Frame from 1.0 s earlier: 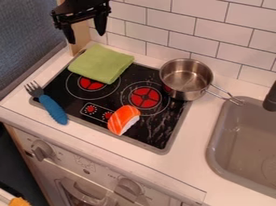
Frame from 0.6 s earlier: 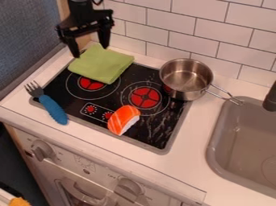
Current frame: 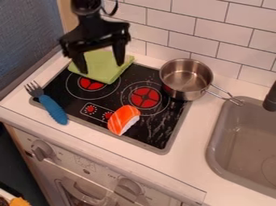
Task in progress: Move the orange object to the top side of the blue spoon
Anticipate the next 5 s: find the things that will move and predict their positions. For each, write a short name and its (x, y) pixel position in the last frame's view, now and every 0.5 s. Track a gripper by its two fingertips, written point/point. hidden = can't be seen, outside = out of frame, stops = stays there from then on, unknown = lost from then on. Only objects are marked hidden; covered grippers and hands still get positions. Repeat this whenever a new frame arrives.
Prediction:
orange salmon sushi toy: (124, 120) (124, 120) (124, 120) (123, 120) (123, 120) (122, 120) (117, 108) (110, 93) (94, 77) (65, 77) (55, 84)
black robot gripper: (85, 73)/(120, 65) (96, 92)/(130, 96) (112, 112)/(144, 128) (112, 114)/(141, 128) (111, 116)/(137, 128) (111, 117)/(134, 128) (105, 108)/(128, 115) (98, 95)/(122, 98) (81, 80)/(106, 83) (53, 83)/(78, 80) (42, 88)/(69, 86)

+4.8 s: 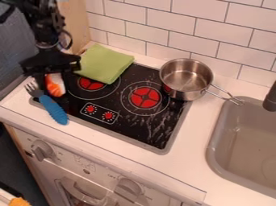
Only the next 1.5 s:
black robot gripper: (42, 89)/(69, 88) (41, 87)/(69, 82) (40, 84)/(70, 77) (40, 82)/(70, 73)

